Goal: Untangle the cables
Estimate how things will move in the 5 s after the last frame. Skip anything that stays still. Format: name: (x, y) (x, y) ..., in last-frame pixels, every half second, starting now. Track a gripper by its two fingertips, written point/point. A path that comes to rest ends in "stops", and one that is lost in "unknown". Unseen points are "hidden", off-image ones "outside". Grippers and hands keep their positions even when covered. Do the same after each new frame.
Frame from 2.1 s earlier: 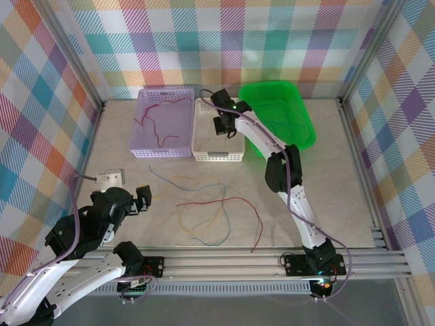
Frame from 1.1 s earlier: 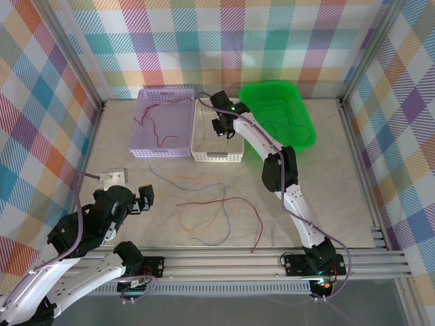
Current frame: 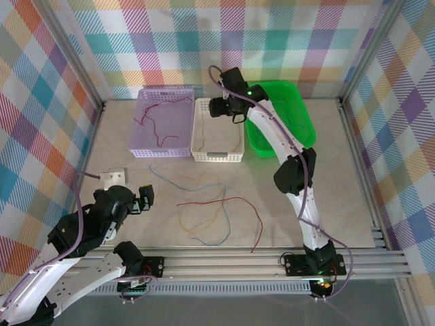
blue cable: (202, 204) (202, 204) (202, 204) (202, 204) (202, 204) (206, 195) (222, 164) (242, 128) (271, 101) (285, 101) (284, 112)
yellow cable: (198, 200) (198, 200) (198, 200) (198, 200) (198, 200) (200, 198) (208, 191) (213, 195) stops
robot's right gripper: (216, 110)/(233, 107) (223, 141)/(243, 137) (219, 186)/(234, 181) (217, 188)/(228, 184) (220, 189)/(223, 188) (226, 175)/(226, 175) (233, 143)/(233, 143) (248, 118)/(248, 118) (275, 83)/(275, 83) (298, 77)/(298, 77) (295, 85)/(295, 85)

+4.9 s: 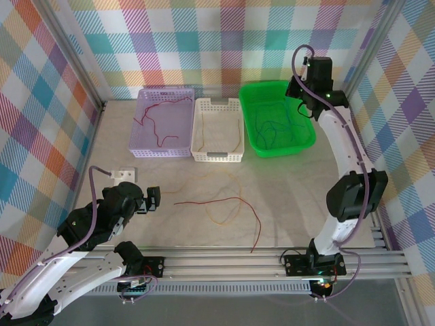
blue cable: (285, 111) (279, 117) (275, 123) (272, 126) stops
robot's right gripper: (296, 83)/(296, 83) (287, 99)/(287, 99) (281, 113)/(281, 113) (278, 126)/(278, 126) (277, 130)/(279, 130) (276, 123)/(284, 125) (278, 114)/(288, 118) (249, 155)/(260, 156) (235, 195)/(246, 192) (238, 195)/(249, 191) (234, 188)/(243, 185)

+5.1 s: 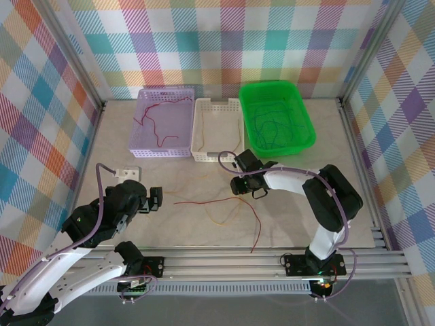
yellow cable: (213, 195) (214, 197) (217, 197) (221, 184) (229, 158) (239, 135) (235, 116) (232, 104) (231, 112) (225, 122) (218, 126)
robot's right gripper: (235, 188)/(243, 186) (239, 186)/(242, 185) (240, 184)/(240, 184) (239, 160)/(239, 160) (241, 136)/(241, 136) (245, 108)/(245, 108) (241, 84)/(241, 84) (233, 64)/(233, 64) (233, 73)/(233, 73) (226, 94)/(226, 94) (222, 110)/(222, 110)

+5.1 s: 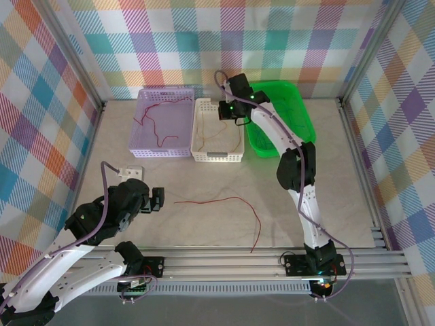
red cable: (228, 213) (228, 213) (228, 213) (228, 213) (228, 213) (228, 213) (228, 213) (228, 213) (230, 217) (226, 203) (218, 168)
robot's left gripper: (128, 187)/(157, 189) (128, 187)/(157, 189) (128, 187)/(158, 189) (139, 188)/(167, 192) (174, 189)/(199, 200) (215, 194)/(235, 210) (223, 192)/(237, 205) (228, 194)/(236, 201) (233, 197)/(233, 197) (225, 182)/(225, 182) (210, 153)/(210, 153)
robot's right gripper: (221, 113)/(221, 113) (224, 129)/(224, 129) (224, 132)/(229, 131) (228, 112)/(246, 110) (263, 149)/(289, 145) (293, 181)/(321, 176) (301, 190)/(328, 185) (303, 193)/(330, 188) (302, 194)/(329, 190) (305, 194)/(332, 191) (305, 194)/(333, 191)

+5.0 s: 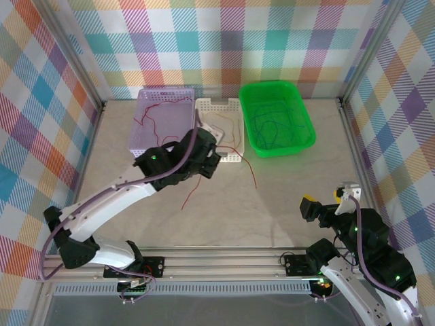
red cable: (217, 168) (195, 140) (174, 115) (167, 103) (165, 111) (167, 120) (168, 124) stops
robot's left gripper: (210, 153)/(210, 153) (176, 124)/(176, 124) (154, 102)/(154, 102) (146, 92)/(146, 92) (145, 97)/(145, 97) (150, 108)/(150, 108) (157, 127)/(157, 127) (161, 131)/(161, 131) (160, 135)/(166, 130) (153, 128)/(169, 116) (147, 121)/(167, 106)

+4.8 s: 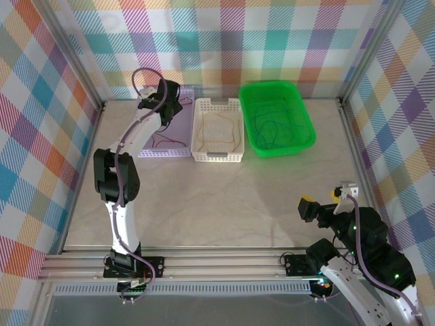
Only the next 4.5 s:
robot's left gripper: (150, 121)/(169, 106) (134, 130)/(158, 117) (126, 160)/(151, 151) (127, 177)/(152, 168) (129, 176)/(154, 167) (129, 175)/(154, 167) (129, 175)/(155, 168) (132, 174)/(157, 169) (126, 176)/(151, 168) (134, 163)/(160, 161)
robot's right gripper: (303, 194)/(330, 191) (298, 194)/(324, 190) (292, 179)/(318, 177) (290, 152)/(316, 156) (295, 145)/(320, 152) (294, 150)/(318, 152) (286, 155)/(310, 155) (291, 156)/(314, 158) stops

